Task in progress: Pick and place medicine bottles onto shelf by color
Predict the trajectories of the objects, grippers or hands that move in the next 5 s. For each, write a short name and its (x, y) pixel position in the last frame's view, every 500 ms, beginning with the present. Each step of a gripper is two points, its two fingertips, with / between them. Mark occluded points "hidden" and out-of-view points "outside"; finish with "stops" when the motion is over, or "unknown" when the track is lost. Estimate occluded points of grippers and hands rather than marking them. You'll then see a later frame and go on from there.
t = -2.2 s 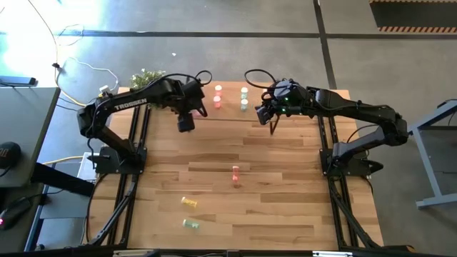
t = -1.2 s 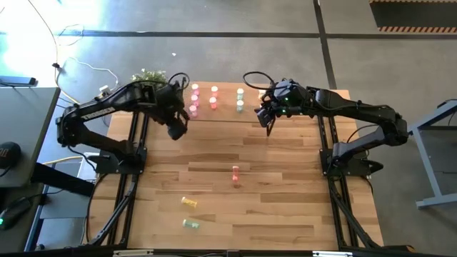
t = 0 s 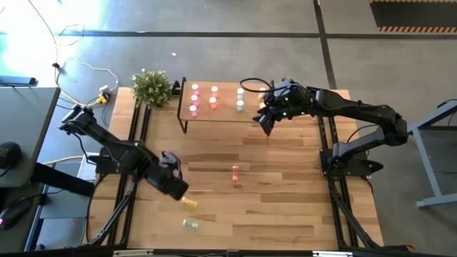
robot's left gripper: (174, 183)/(181, 188) (185, 205)/(186, 214) (193, 214)/(192, 224) (195, 219)/(192, 228) (188, 219)/(185, 228) (188, 217)/(185, 226) (188, 218)/(186, 227) (188, 219)/(186, 228) (188, 221)/(186, 228) (186, 221)/(185, 226) (194, 210)/(192, 215)
robot's right gripper: (253, 118)/(257, 113) (253, 118)/(258, 113) (254, 119)/(258, 114) (254, 118)/(258, 113) (254, 118)/(259, 114) (254, 118)/(259, 114) (254, 118)/(259, 114) (254, 119)/(259, 114) (254, 119)/(259, 114) (254, 121)/(258, 116) (253, 149)/(256, 145)

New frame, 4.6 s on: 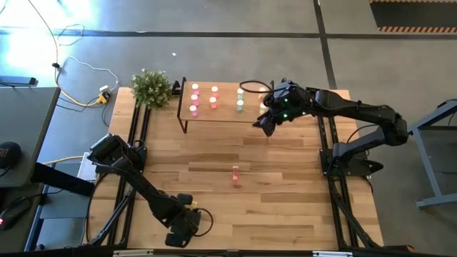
green medicine bottle: hidden hidden hidden (244, 171) (247, 169) (250, 166) (249, 165) (248, 163) (249, 153) (248, 128) (252, 115)
robot's left gripper: (186, 221)/(185, 226) (197, 204)/(196, 210) (221, 175)/(219, 180) (239, 162)/(237, 166) (250, 162)/(247, 165) (253, 161)/(251, 164) (253, 161)/(251, 164) (251, 156)/(249, 161) (244, 156)/(244, 162) (236, 139)/(241, 148) (238, 123)/(244, 133)
robot's right gripper: (253, 125)/(257, 120) (253, 154)/(256, 150) (253, 168)/(256, 164) (250, 170)/(253, 167) (252, 174)/(254, 171) (253, 174)/(254, 172) (254, 174)/(254, 173) (252, 172)/(253, 170) (251, 162)/(253, 160) (249, 137)/(250, 134) (252, 119)/(252, 116)

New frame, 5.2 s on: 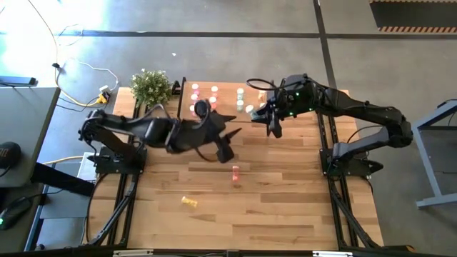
green medicine bottle: (252, 114) (246, 116) (240, 119) (232, 130) (228, 138) (227, 139) (226, 138) (225, 137) (225, 136) (224, 133) (222, 121)
robot's left gripper: (237, 118)/(242, 128) (229, 119)/(232, 128) (222, 118)/(222, 127) (219, 123)/(218, 132) (220, 131)/(217, 140) (225, 132)/(222, 141) (227, 133)/(224, 142) (227, 134)/(225, 140) (227, 134)/(225, 139) (224, 129)/(222, 135) (223, 118)/(222, 124)
robot's right gripper: (252, 120)/(252, 116) (247, 119)/(247, 115) (239, 126)/(240, 121) (230, 142)/(231, 138) (227, 142)/(228, 138) (227, 147)/(228, 143) (225, 143)/(226, 139) (225, 143)/(226, 139) (225, 143)/(226, 138) (226, 140)/(229, 133) (244, 112)/(249, 106)

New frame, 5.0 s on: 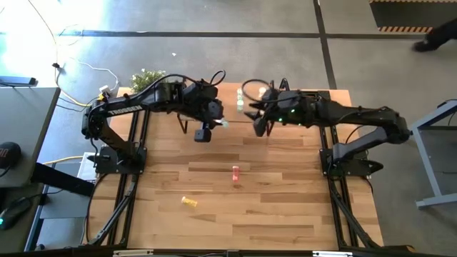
green medicine bottle: (222, 121) (227, 116) (236, 115) hidden hidden hidden hidden hidden hidden hidden hidden
robot's left gripper: (223, 118)/(222, 124) (227, 112)/(226, 118) (238, 112)/(237, 118) (242, 112)/(239, 117) (241, 112)/(239, 117) (239, 113)/(237, 118) (242, 112)/(239, 117) (240, 113)/(238, 118) (240, 113)/(238, 118) (242, 112)/(239, 117) (242, 109)/(239, 116)
robot's right gripper: (244, 112)/(249, 106) (257, 94)/(262, 87) (262, 93)/(267, 86) (263, 95)/(268, 89) stops

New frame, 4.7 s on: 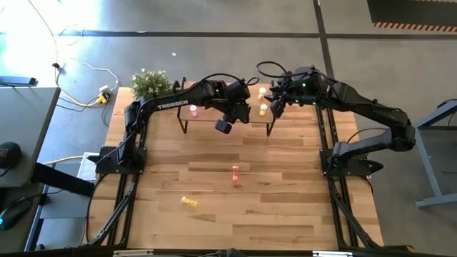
robot's left gripper: (242, 111)/(239, 118) (243, 108)/(240, 115) (244, 108)/(241, 115) (245, 108)/(242, 115) (244, 108)/(242, 115) (244, 108)/(241, 115) (245, 112)/(242, 119) (238, 115)/(237, 123) (225, 129)/(225, 137) (211, 142)/(211, 150) (202, 148)/(201, 156)
robot's right gripper: (264, 96)/(269, 90) (264, 96)/(269, 90) (264, 97)/(269, 90) (264, 97)/(269, 90) (264, 97)/(269, 90) (264, 97)/(269, 90) (264, 97)/(269, 90) (263, 99)/(268, 93) (264, 118)/(268, 114) (258, 132)/(264, 129) (236, 137)/(239, 133)

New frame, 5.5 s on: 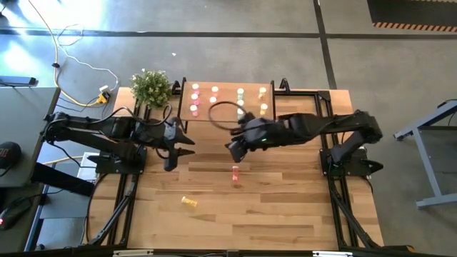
red medicine bottle: (236, 173) (236, 173) hidden hidden hidden hidden hidden (201, 162) (198, 164) stops
robot's left gripper: (195, 145)/(195, 153) (192, 143)/(192, 150) (185, 139)/(186, 149) (185, 138)/(186, 149) (185, 138)/(186, 149) (184, 143)/(184, 154) (180, 141)/(179, 152) (180, 139)/(179, 150) (187, 150)/(184, 161) (195, 156)/(191, 167) (197, 157)/(194, 168)
robot's right gripper: (227, 146)/(232, 141) (228, 166)/(236, 163) (233, 175)/(241, 172) (234, 178)/(242, 176) (234, 179)/(240, 177) (232, 180)/(235, 179) (221, 176)/(224, 174) (210, 167)/(213, 164) (201, 169)/(203, 165) stops

